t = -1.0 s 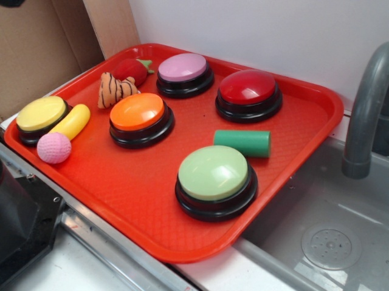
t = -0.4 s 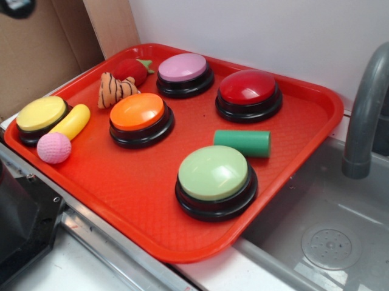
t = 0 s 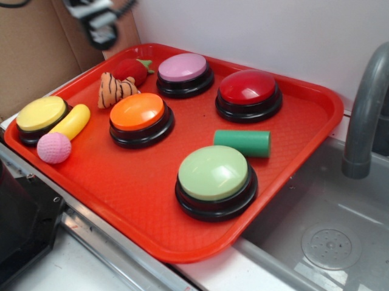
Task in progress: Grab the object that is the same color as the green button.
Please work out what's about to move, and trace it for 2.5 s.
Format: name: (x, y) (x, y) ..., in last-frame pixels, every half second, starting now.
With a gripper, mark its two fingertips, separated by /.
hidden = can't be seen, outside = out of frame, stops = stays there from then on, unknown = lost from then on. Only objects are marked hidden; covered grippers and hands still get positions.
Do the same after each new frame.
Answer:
green cylinder: (242, 143) (242, 143) (242, 143) (243, 142) (243, 142) (231, 130)
robot's right gripper: (90, 19)/(109, 40) (187, 87)/(212, 111) (236, 121)/(264, 144) (242, 136)/(271, 160) (239, 143)/(262, 162) (228, 120)/(251, 139)

